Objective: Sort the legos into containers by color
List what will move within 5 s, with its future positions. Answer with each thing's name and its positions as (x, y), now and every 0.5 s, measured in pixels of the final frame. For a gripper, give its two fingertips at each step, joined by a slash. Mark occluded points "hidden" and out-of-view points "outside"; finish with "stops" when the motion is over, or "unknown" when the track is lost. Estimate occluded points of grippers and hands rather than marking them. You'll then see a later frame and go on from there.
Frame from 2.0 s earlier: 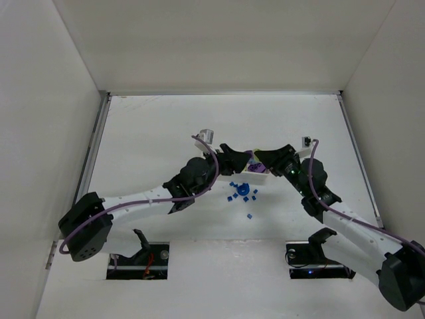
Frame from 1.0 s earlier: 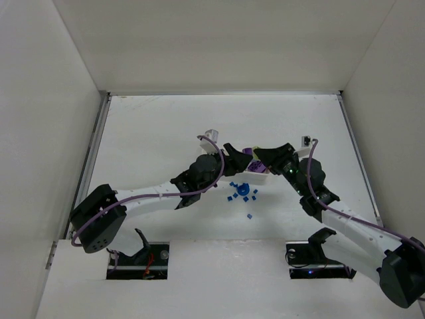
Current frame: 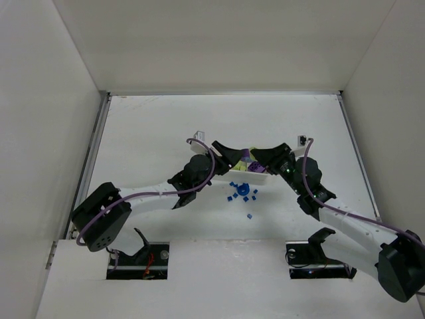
purple and teal lego piece: (245, 154) (244, 155) (242, 154) (241, 155) (257, 154) (261, 163) (256, 164) (252, 165) hidden hidden (253, 164)
lime green lego piece: (253, 153) (251, 154) (250, 152) (258, 148) (274, 147) (279, 153) (277, 157) (248, 159) hidden hidden (232, 157)
robot's left gripper: (235, 157)/(243, 151) (239, 155)/(244, 152) (237, 153)/(241, 151) (231, 155)/(235, 153) (249, 152)/(254, 150) (253, 162)/(260, 160) (243, 157)/(256, 154) (207, 144)/(215, 140) (186, 155)/(194, 151) (214, 178)/(221, 179) (220, 199)/(228, 202)
robot's right gripper: (252, 150)/(255, 153) (250, 151)/(253, 153) (248, 149)/(251, 152) (254, 145)/(257, 148) (273, 145)/(276, 147) (278, 151)/(282, 153) (274, 154)/(279, 157) (240, 156)/(246, 157) (231, 155)/(239, 156) (243, 154)/(245, 154) (240, 187)/(252, 187)

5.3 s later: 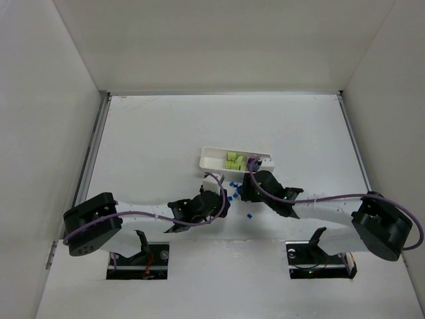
large round blue lego piece: (243, 190) (243, 190) (242, 187) (244, 179) (246, 177) (234, 169) (217, 161) (209, 161) hidden hidden hidden
robot's left gripper: (221, 200)/(229, 203) (221, 200)/(230, 203) (222, 198)/(233, 201) (227, 196)/(235, 199) (228, 196)/(233, 198) (220, 187)/(225, 188) (195, 171)/(200, 171) (197, 171)/(202, 171) (209, 161)/(214, 161) (206, 158)/(214, 157) (206, 150)/(219, 150)
robot's right gripper: (240, 190)/(251, 190) (239, 188)/(251, 188) (241, 185)/(247, 185) (245, 174)/(251, 174) (247, 174)/(253, 174) (236, 165)/(242, 165) (212, 155)/(219, 155) (217, 153)/(224, 152) (244, 175)/(248, 175) (244, 183)/(249, 182) (246, 184)/(251, 184)

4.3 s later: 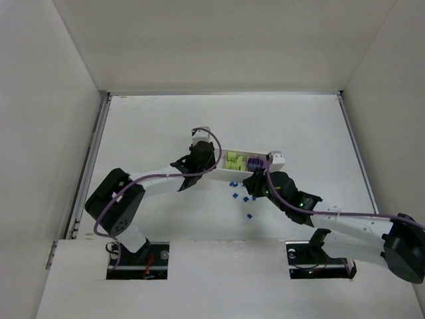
robot's left gripper: (208, 158)/(213, 158) (205, 156)/(217, 156) (210, 159)/(223, 159) (225, 190)/(236, 194) (225, 192)/(236, 196) (225, 197)/(236, 202) (231, 195)/(240, 199) (234, 193)/(238, 195) (212, 183)/(216, 183) (191, 174)/(195, 174) (203, 165)/(207, 164)
robot's right gripper: (244, 180)/(248, 180) (245, 183)/(250, 183) (252, 187)/(255, 187) (253, 194)/(262, 195) (253, 188)/(256, 189) (255, 188)/(257, 188) (254, 182)/(255, 182) (252, 183)/(253, 183) (229, 169)/(230, 169) (209, 157)/(216, 156) (227, 164)/(230, 164)

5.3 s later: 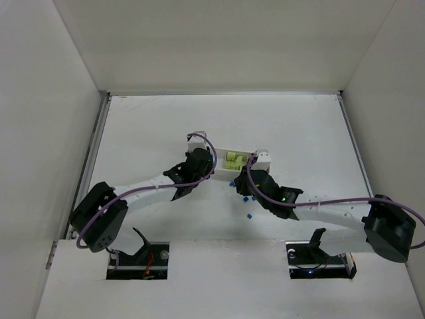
robot's left gripper: (206, 161)/(211, 161) (208, 159)/(215, 159) (211, 177)/(219, 178) (216, 185)/(224, 186) (225, 188)/(234, 190) (232, 185)/(239, 187) (235, 181)/(241, 183) (232, 179)/(236, 180) (201, 162)/(205, 162) (200, 163)/(204, 163) (209, 158)/(214, 158)
robot's right gripper: (235, 179)/(240, 179) (239, 185)/(247, 185) (241, 185)/(248, 186) (245, 182)/(249, 182) (251, 173)/(254, 173) (255, 177)/(258, 178) (257, 179)/(260, 179) (252, 173)/(256, 174) (218, 155)/(222, 156) (216, 154)/(221, 154) (231, 180)/(237, 179)

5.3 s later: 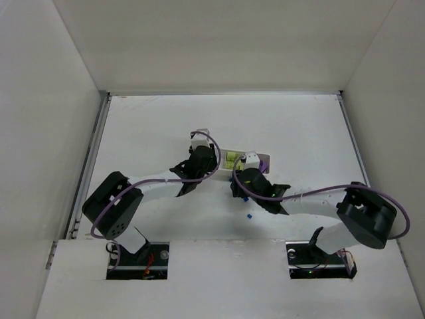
small blue lego: (231, 179) hidden hidden hidden hidden (218, 163) (218, 163) (218, 163) (218, 163) (218, 163) hidden
robot's left gripper: (208, 157)/(215, 157) (203, 156)/(211, 156) (202, 159)/(209, 159) (201, 161)/(209, 161) (190, 159)/(198, 158) (192, 160)/(200, 160) (231, 186)/(239, 189) (241, 199)/(249, 205) (241, 193)/(248, 197) (236, 192)/(239, 194) (215, 169)/(219, 170)
robot's right gripper: (231, 185)/(240, 183) (229, 184)/(237, 182) (229, 179)/(235, 178) (229, 178)/(232, 178) (217, 163)/(220, 162) (213, 155)/(221, 153) (259, 183)/(263, 184) (261, 193)/(268, 194) (259, 202)/(265, 203) (251, 210)/(260, 211) (247, 215)/(255, 215)

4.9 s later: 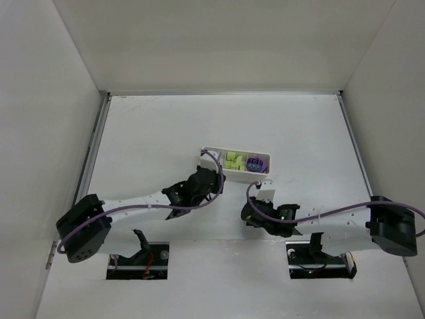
robot's left gripper: (221, 175)/(225, 176) (206, 164)/(210, 165) (211, 158)/(215, 158) (210, 156)/(215, 156) (202, 152)/(212, 151) (190, 176)/(198, 175) (224, 194)/(233, 196) (248, 194)/(258, 196) (252, 195)/(258, 196) (251, 195)/(255, 196) (246, 190)/(249, 190)
robot's right gripper: (247, 215)/(256, 215) (247, 214)/(250, 214) (246, 212)/(248, 212) (246, 209)/(248, 209) (235, 175)/(237, 175) (215, 156)/(218, 156) (234, 152)/(239, 152) (263, 157)/(267, 158) (264, 157)/(268, 158) (265, 157)/(269, 158) (265, 158)/(272, 159)

